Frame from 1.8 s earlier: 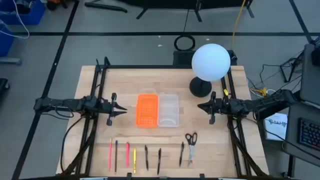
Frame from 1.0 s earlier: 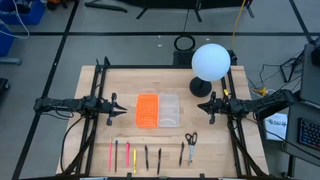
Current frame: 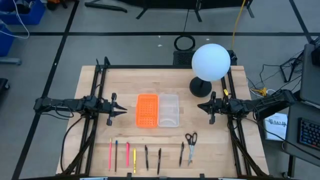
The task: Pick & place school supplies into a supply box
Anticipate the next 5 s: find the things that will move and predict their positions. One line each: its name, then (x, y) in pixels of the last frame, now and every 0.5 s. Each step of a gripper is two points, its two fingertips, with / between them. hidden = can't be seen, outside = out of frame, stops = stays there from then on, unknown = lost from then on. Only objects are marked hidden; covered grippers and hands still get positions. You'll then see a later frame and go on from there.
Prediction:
robot's right gripper: (197, 106)/(197, 106) (197, 106)/(197, 106) (197, 106)/(197, 106) (197, 106)/(197, 106) (197, 105)/(197, 105) (198, 105)/(198, 105) (198, 99)/(198, 99) (182, 110)/(182, 110) (192, 132)/(192, 132) (189, 129)/(193, 127) (186, 131)/(192, 129)

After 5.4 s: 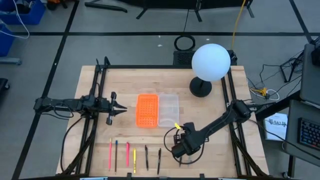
black-handled scissors: (191, 145) (191, 145) (191, 145) (191, 145) (191, 146) (193, 146) (191, 140) (180, 122) (170, 105) stops
robot's right gripper: (187, 135)/(193, 135) (189, 136)/(195, 136) (189, 137)/(195, 136) (190, 138)/(196, 137) (193, 138)/(197, 137) (191, 140)/(193, 139) (185, 132)/(187, 132) (167, 113)/(169, 112) (167, 96)/(169, 95) (168, 99)/(170, 98) (168, 100)/(170, 99)

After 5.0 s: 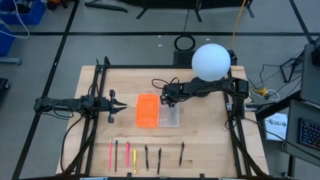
robot's left gripper: (127, 105)/(127, 108) (127, 105)/(127, 108) (127, 105)/(127, 108) (128, 104)/(128, 106) (128, 103)/(128, 106) (127, 103)/(128, 105) (127, 100)/(127, 102) (128, 103)/(128, 105) (129, 107)/(129, 109) (111, 137)/(111, 139) (110, 140)/(113, 141)
robot's right gripper: (168, 100)/(170, 99) (167, 99)/(172, 99) (165, 95)/(170, 93) (166, 96)/(167, 93) (164, 110)/(164, 110) (185, 107)/(185, 107) (196, 106)/(196, 106) stops

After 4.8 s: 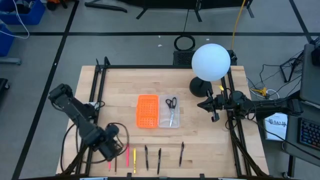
pink pencil: (110, 154) (110, 154) (110, 154) (110, 154) (110, 154) (109, 154) (114, 150) (127, 138) (142, 124) (163, 111) (168, 108)
robot's left gripper: (109, 141)/(110, 143) (106, 140)/(109, 141) (107, 139)/(115, 141) (108, 138)/(114, 140) (110, 141)/(115, 142) (112, 141)/(113, 141) (109, 134)/(109, 134) (122, 125)/(122, 125) (149, 107)/(150, 107) (171, 97)/(171, 97) (172, 94)/(173, 94)

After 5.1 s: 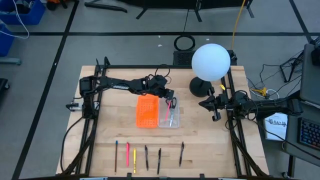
pink pencil: (168, 107) (166, 108) (165, 109) (164, 112) (168, 113) stops
robot's left gripper: (172, 94)/(172, 94) (170, 96)/(170, 96) (169, 97)/(169, 97) (168, 101)/(168, 101) (169, 98)/(171, 99) (166, 98)/(168, 102) (143, 100)/(143, 100) (135, 107)/(135, 108) (134, 108)/(134, 109) (133, 108)/(133, 109) (131, 115)/(131, 115)
robot's right gripper: (198, 104)/(198, 104) (198, 104)/(198, 104) (199, 103)/(199, 103) (199, 103)/(199, 103) (198, 104)/(198, 104) (197, 105)/(197, 105) (196, 106)/(196, 106) (196, 103)/(196, 103) (196, 103)/(196, 103) (197, 110)/(197, 110) (199, 113)/(199, 113)

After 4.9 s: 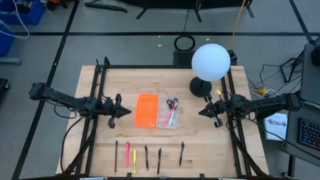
robot's left gripper: (131, 113)/(131, 113) (119, 113)/(119, 113) (116, 105)/(116, 105) (119, 107)/(119, 107) (125, 113)/(125, 114) (127, 113)/(127, 113) (128, 111)/(128, 111) (126, 104)/(126, 105) (126, 102)/(127, 102) (125, 109)/(125, 109) (115, 120)/(115, 120)
robot's right gripper: (198, 113)/(198, 113) (198, 113)/(198, 113) (198, 114)/(198, 114) (198, 114)/(198, 114) (197, 111)/(197, 111) (196, 105)/(196, 105) (197, 106)/(197, 106) (197, 107)/(197, 107) (199, 105)/(199, 105) stops

